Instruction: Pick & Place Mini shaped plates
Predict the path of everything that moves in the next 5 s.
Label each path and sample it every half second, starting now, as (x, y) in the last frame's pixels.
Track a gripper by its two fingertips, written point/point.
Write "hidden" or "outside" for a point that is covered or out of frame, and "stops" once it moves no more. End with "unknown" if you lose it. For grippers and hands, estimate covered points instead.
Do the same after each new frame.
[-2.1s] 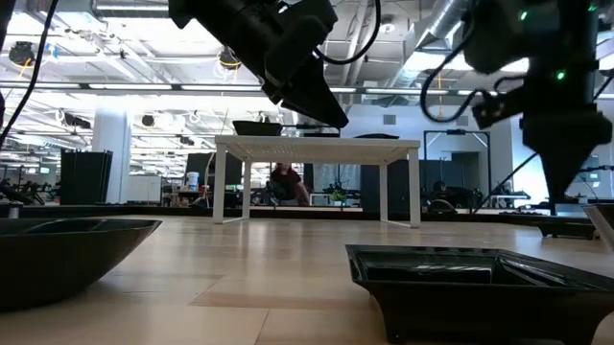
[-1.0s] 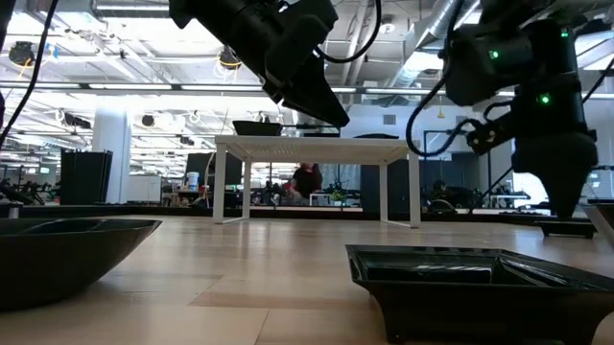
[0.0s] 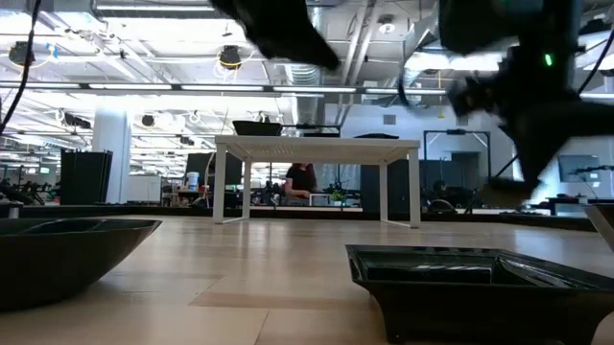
black square plate: (505, 193) (415, 146) (326, 100) (333, 108) (331, 122) (332, 130) (332, 134) stops
robot's left gripper: (338, 68)/(340, 66) (287, 47)/(288, 43) (276, 60)/(277, 56) (276, 60)/(277, 56) (277, 59)/(278, 55) (277, 60)/(278, 56) (277, 59)/(278, 55) (277, 54)/(278, 49) (290, 25)/(289, 17) (305, 75)/(305, 67) (306, 67)/(306, 58)
robot's right gripper: (529, 191)/(529, 190) (379, 94)/(379, 94) (336, 103)/(336, 103) (341, 110)/(341, 110) (337, 124)/(337, 124) (336, 130)/(336, 129) (331, 126)/(333, 121) (371, 40)/(371, 39) (506, 101)/(498, 106) outside outside

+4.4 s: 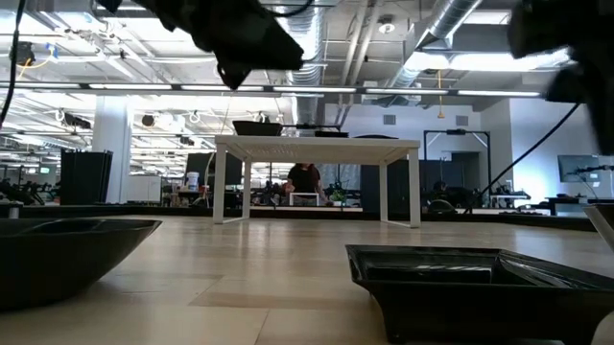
black rectangular dish: hidden hidden hidden hidden (516, 146) (437, 140) (369, 136) (359, 135) (352, 131) (349, 127) (345, 125)
robot's left gripper: (303, 65)/(303, 56) (306, 67)/(306, 58) (309, 61)/(309, 52) (312, 56)/(312, 46) (316, 41)/(314, 33) (327, 25)/(322, 19) (350, 95)/(345, 90) (350, 115)/(347, 113) stops
robot's right gripper: outside/(610, 154) outside outside outside outside (459, 139)/(459, 139) (400, 144)/(400, 144) (387, 142)/(387, 142) (380, 137)/(380, 137) (371, 112)/(371, 112) (379, 109)/(375, 108)

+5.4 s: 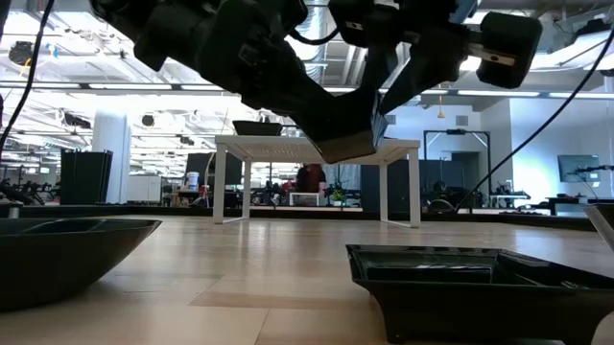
black rectangular dish: (342, 127) (308, 105) (275, 83) (255, 105) (255, 112) (256, 113) (256, 119) (256, 124) stops
robot's left gripper: (348, 116)/(347, 116) (349, 84)/(349, 84) (281, 45)/(281, 45) (261, 101)/(261, 101) (262, 104)/(262, 104) (261, 103)/(263, 106) (260, 98)/(264, 102) (271, 40)/(273, 36) (265, 23)/(260, 11) (268, 29)/(262, 17) (269, 27)/(263, 15)
robot's right gripper: (381, 109)/(363, 102) (447, 54)/(430, 55) (450, 109)/(435, 107) (439, 109)/(426, 107) (437, 108)/(424, 106) (432, 111)/(420, 109) (432, 111)/(420, 109) (422, 99)/(412, 99) (395, 99)/(383, 105) (443, 205)/(421, 221) (436, 257)/(411, 276)

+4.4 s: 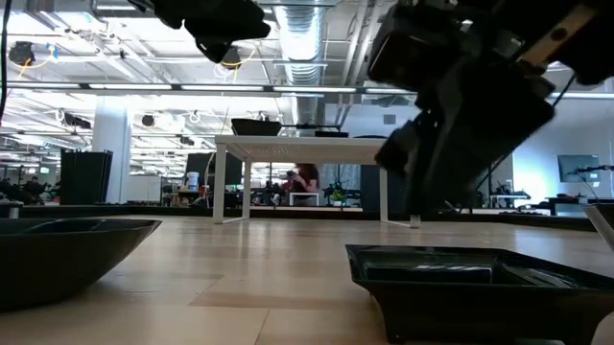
black square plate: (486, 293) (492, 295) (499, 296) (505, 297) (441, 272) (367, 131) (344, 110) (333, 120) (332, 133) stops
robot's left gripper: (269, 32)/(263, 20) (269, 27)/(263, 15) (270, 26)/(264, 14) (270, 26)/(264, 14) (270, 26)/(264, 14) (270, 25)/(264, 13) (274, 32)/(270, 21) (274, 32)/(270, 21) (274, 32)/(269, 21) (274, 32)/(269, 21) (297, 29)/(295, 19)
robot's right gripper: (432, 194)/(414, 207) (429, 255)/(406, 274) (437, 255)/(418, 271) (417, 254)/(414, 257) (384, 230)/(383, 231) (362, 105)/(361, 105) (352, 67)/(352, 68) (338, 109)/(338, 109) (338, 109)/(339, 111) (332, 99)/(333, 101) outside

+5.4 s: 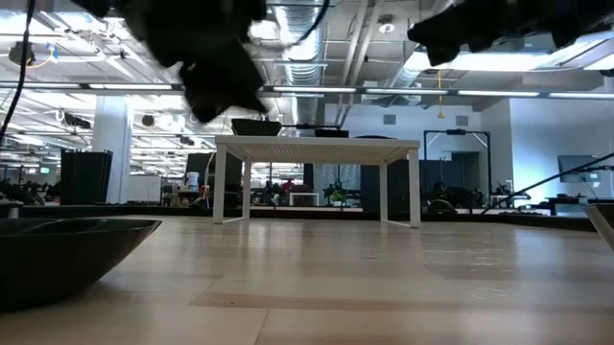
black teardrop-shaped dish: (50, 261) (50, 261) (50, 261) (50, 261) (65, 253) (153, 196) (257, 127) (269, 130) (275, 128) (282, 141) (293, 159)
robot's left gripper: (271, 107)/(267, 82) (128, 186)/(117, 149) (59, 235)/(44, 205) (43, 270)/(23, 247) (45, 261)/(43, 258) (246, 142)/(246, 141) (263, 142)/(263, 141) (266, 149)/(267, 147) (269, 149)/(269, 148) (276, 153)/(278, 149) (279, 157)/(285, 144)
robot's right gripper: (413, 28)/(409, 32) (407, 12)/(402, 16) (406, 9)/(402, 13) (406, 10)/(402, 15) (391, 23)/(376, 28) (386, 47)/(355, 40) (321, 126)/(302, 112) (320, 120)/(303, 108) (316, 122)/(301, 112) (314, 125)/(312, 124) (322, 157)/(322, 157)

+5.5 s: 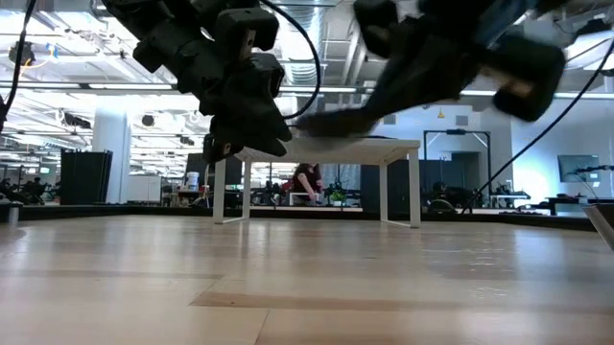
black teardrop-shaped dish: (334, 128) (390, 62) (378, 107) (376, 121) (376, 128) (375, 136) stops
black rectangular dish: (606, 226) (606, 226) (606, 226) (606, 226) (606, 226) (606, 226) (606, 226) (606, 226) (606, 226) (601, 230) (590, 239)
robot's left gripper: (282, 156)/(287, 144) (288, 143)/(289, 131) (294, 143)/(296, 131) (295, 142)/(297, 130) (295, 141)/(297, 129) (292, 137)/(293, 124) (292, 132)/(293, 118) (299, 130)/(301, 118) (301, 127)/(303, 114) (309, 116)/(310, 102) outside
robot's right gripper: (364, 115)/(363, 114) (402, 54)/(402, 54) (369, 94)/(369, 94) (364, 112)/(364, 112) (357, 124)/(359, 123) (354, 76)/(358, 76) (432, 12)/(426, 23) outside outside outside (492, 184)/(492, 185)

